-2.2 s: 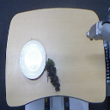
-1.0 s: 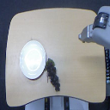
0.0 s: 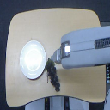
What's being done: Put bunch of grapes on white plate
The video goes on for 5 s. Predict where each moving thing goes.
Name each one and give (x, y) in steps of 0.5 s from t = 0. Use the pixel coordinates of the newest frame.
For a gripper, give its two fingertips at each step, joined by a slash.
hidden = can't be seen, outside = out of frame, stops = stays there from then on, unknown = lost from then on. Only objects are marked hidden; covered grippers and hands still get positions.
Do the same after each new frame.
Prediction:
bunch of dark grapes: (53, 74) (53, 74) (53, 74) (53, 74) (53, 74) (53, 74) (54, 74) (54, 75) (54, 74) (55, 73) (53, 68)
robot gripper: (56, 62)/(68, 64) (50, 66)/(63, 67) (45, 69)/(58, 70) (44, 72)/(56, 73) (45, 73)/(57, 74) (47, 73)/(57, 74) (50, 72)/(57, 73) (52, 72)/(56, 73) (53, 72)/(55, 73) (53, 71)/(55, 72) (51, 66)/(54, 67)

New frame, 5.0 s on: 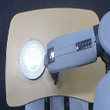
bunch of dark grapes: (53, 68) (50, 62) (46, 58) (34, 62) (29, 63) (31, 62) (32, 62) (33, 62) (33, 62) stops
robot gripper: (51, 66)/(54, 67) (48, 59)/(51, 60) (43, 55)/(46, 55) (31, 58)/(34, 59) (27, 60)/(30, 60) (29, 60)/(32, 60) (30, 60)/(33, 60) (31, 60)/(33, 61) (29, 61)/(34, 62) (26, 61)/(36, 61) (21, 59)/(35, 59)

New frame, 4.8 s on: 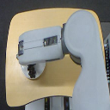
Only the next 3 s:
robot gripper: (24, 60)/(36, 61) (18, 56)/(32, 57) (22, 50)/(36, 51) (28, 43)/(43, 44) (37, 37)/(52, 38) (53, 35)/(68, 37) (66, 36)/(82, 38)

